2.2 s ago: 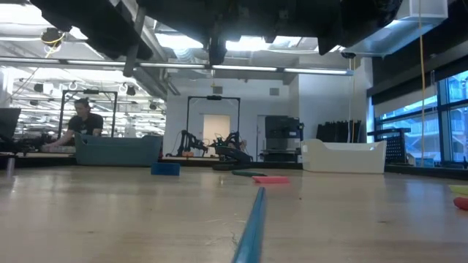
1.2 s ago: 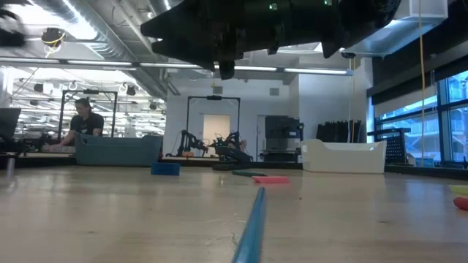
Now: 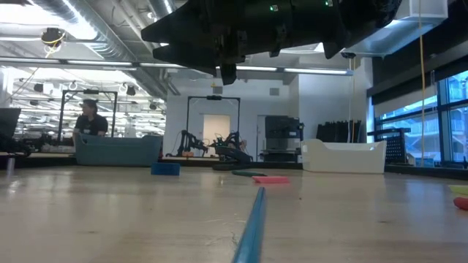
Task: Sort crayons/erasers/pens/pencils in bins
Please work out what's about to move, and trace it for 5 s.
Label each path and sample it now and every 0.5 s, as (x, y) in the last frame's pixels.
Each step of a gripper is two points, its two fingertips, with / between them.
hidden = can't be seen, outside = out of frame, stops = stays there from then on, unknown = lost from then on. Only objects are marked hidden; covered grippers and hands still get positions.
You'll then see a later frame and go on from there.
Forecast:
dark pen: (249, 174) (249, 174) (249, 174) (249, 174) (249, 174) (249, 174) (249, 174) (251, 174) (246, 167) (236, 156) (209, 123)
robot's left gripper: outside outside outside outside outside outside (4, 95)/outside (47, 91)/(36, 92) (78, 98)/(71, 100) (85, 98)/(76, 99) (100, 60)/(91, 53)
robot's right gripper: (143, 35)/(154, 52) (143, 36)/(154, 53) (145, 46)/(156, 63) (147, 50)/(158, 65) (197, 91)/(210, 96) (242, 134)/(256, 136) (252, 157)/(264, 158) (251, 178)/(261, 177) (257, 181)/(260, 180) (245, 169)/(248, 169) (189, 89)/(192, 92)

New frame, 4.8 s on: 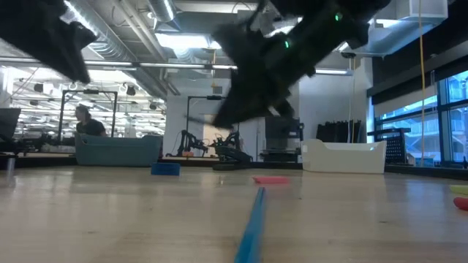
robot's left gripper: (88, 84)/(79, 82) (105, 49)/(96, 39) (119, 60)/(108, 45) (137, 20)/(124, 1) outside outside outside (113, 9)/(112, 9) outside outside outside
robot's right gripper: (212, 124)/(215, 126) (169, 41)/(172, 46) outside/(160, 6) outside outside outside outside (160, 8)/(168, 25) (160, 17)/(173, 39) stops

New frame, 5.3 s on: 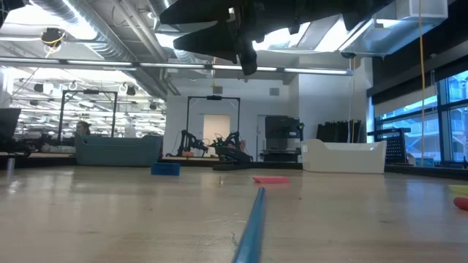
dark pen: hidden hidden hidden hidden hidden (7, 200) (92, 184) (197, 147) (208, 161) (234, 174) (275, 155)
robot's left gripper: outside outside outside outside outside outside outside outside (33, 42)/(16, 30) (71, 57)/(58, 49) (67, 56)/(53, 48)
robot's right gripper: (160, 19)/(173, 43) (109, 54)/(133, 74) outside outside outside outside (107, 188)/(112, 186) (234, 141)/(237, 138) (234, 153)/(237, 151) (231, 193)/(234, 189) (301, 140)/(302, 137)

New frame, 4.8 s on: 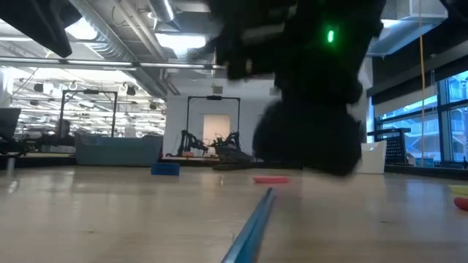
dark pen: (273, 165) (278, 140) (292, 115) (298, 118) (301, 107) (298, 141) (301, 168) (305, 175) stops
robot's left gripper: (67, 56)/(53, 48) (69, 55)/(56, 47) (174, 85)/(170, 84) (224, 74)/(222, 71) (233, 64)/(233, 59) (236, 75)/(237, 71) (225, 73)/(226, 69) (226, 73)/(229, 69) (189, 67)/(191, 63) (181, 73)/(182, 69) (180, 70)/(181, 65)
robot's right gripper: (297, 159)/(298, 155) (302, 147)/(303, 146) (316, 126)/(315, 128) (306, 127)/(306, 128) (303, 74)/(302, 77) (329, 80)/(328, 81) (332, 137)/(333, 141) (320, 146)/(314, 148) (285, 137)/(276, 137) (282, 181)/(266, 179) (273, 189)/(267, 188)

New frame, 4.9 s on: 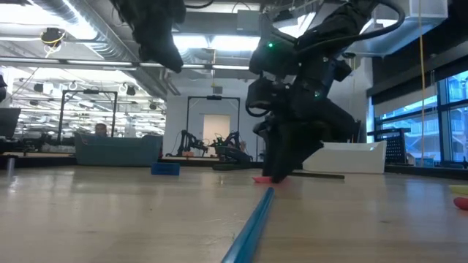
pink eraser: (271, 180) (273, 179) (289, 157) (305, 135) (321, 118) (331, 126) (333, 136) (332, 144) hidden hidden hidden
robot's left gripper: (180, 71)/(181, 66) (184, 66)/(185, 61) (184, 67)/(186, 62) (191, 62)/(194, 58) (193, 61)/(195, 57) (192, 62)/(195, 58) (192, 62)/(195, 58) (191, 62)/(195, 58) (191, 61)/(195, 56) stops
robot's right gripper: (276, 190)/(266, 187) (275, 180)/(272, 180) (287, 125)/(286, 126) (309, 112)/(309, 113) (320, 117)/(320, 118) (329, 126)/(328, 126) (333, 135)/(333, 135) (325, 155)/(325, 155) (326, 161)/(327, 160) (314, 117)/(319, 121) (299, 124)/(304, 126)

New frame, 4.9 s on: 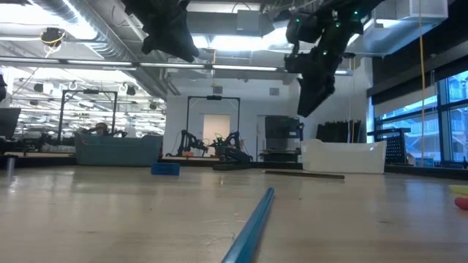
dark pen: (305, 175) (305, 175) (304, 175) (295, 145) (288, 124) (286, 144) (284, 163) (283, 171) (278, 154) hidden hidden
robot's left gripper: (193, 60)/(197, 55) (194, 59)/(198, 55) (201, 51)/(205, 47) (204, 46)/(209, 40) (196, 62)/(200, 57) (224, 35)/(227, 24) (226, 26)/(231, 15) (225, 29)/(230, 18) (223, 36)/(228, 26) (210, 53)/(216, 42) (238, 33)/(242, 17)
robot's right gripper: (300, 116)/(305, 118) (316, 164)/(320, 166) (329, 183)/(332, 183) (326, 181)/(326, 181) (296, 105)/(297, 105) (293, 105)/(294, 106) (283, 171)/(290, 168) (289, 178)/(291, 177) (286, 174)/(288, 174) (266, 94)/(267, 95) (259, 45)/(259, 46)

